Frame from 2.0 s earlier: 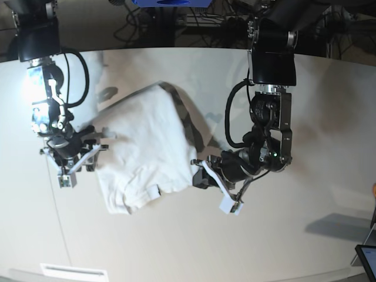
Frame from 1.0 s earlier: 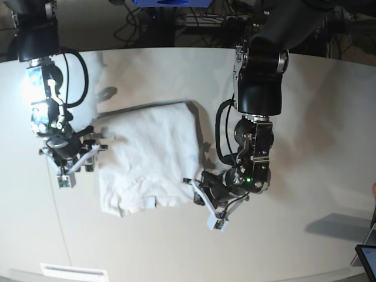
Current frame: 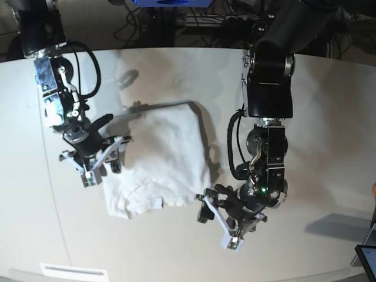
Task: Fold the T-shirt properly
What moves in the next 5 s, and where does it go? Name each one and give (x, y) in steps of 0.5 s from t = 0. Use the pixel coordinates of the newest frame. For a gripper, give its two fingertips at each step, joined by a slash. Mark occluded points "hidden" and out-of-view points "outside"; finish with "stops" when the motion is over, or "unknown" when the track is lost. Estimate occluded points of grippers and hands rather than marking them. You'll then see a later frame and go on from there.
robot's left gripper: (221, 220)/(200, 213) (220, 194)/(202, 186) (198, 166)/(195, 165) (152, 138)/(149, 136) (166, 136)/(163, 133) (182, 154)/(179, 152) (167, 137)/(165, 134) (178, 114)/(175, 112) (210, 157)/(207, 155) (240, 136)/(237, 136) (228, 147)/(225, 146)
robot's right gripper: (120, 171)/(109, 173) (132, 169)/(120, 172) (127, 158)/(126, 159) (123, 147)/(121, 147) (113, 134)/(111, 134) (115, 148)/(114, 148) (116, 151)/(115, 151) (116, 132)/(115, 133) (114, 157)/(113, 157) (95, 156)/(94, 156) (97, 146)/(96, 146)

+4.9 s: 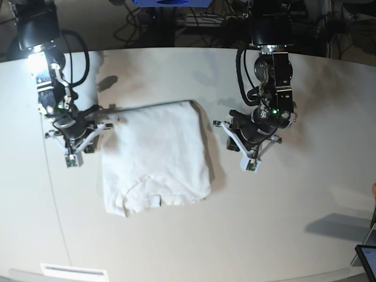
robot's left gripper: (229, 143)/(226, 143) (222, 155)/(219, 154) (209, 162)/(206, 161) (197, 177)/(194, 176) (207, 172)/(204, 171) (238, 167)/(235, 166) (250, 140)/(247, 139) (255, 102)/(252, 100) (255, 59)/(252, 58) (254, 21)/(251, 20) (221, 8)/(219, 8)
robot's right gripper: (96, 148)/(95, 148) (104, 138)/(102, 138) (108, 132)/(107, 132) (111, 130)/(110, 130) (108, 134)/(106, 134) (78, 147)/(77, 147) (83, 148)/(82, 148) (62, 96)/(61, 96) (68, 62)/(67, 62) (83, 22)/(82, 22) (128, 13)/(127, 13)

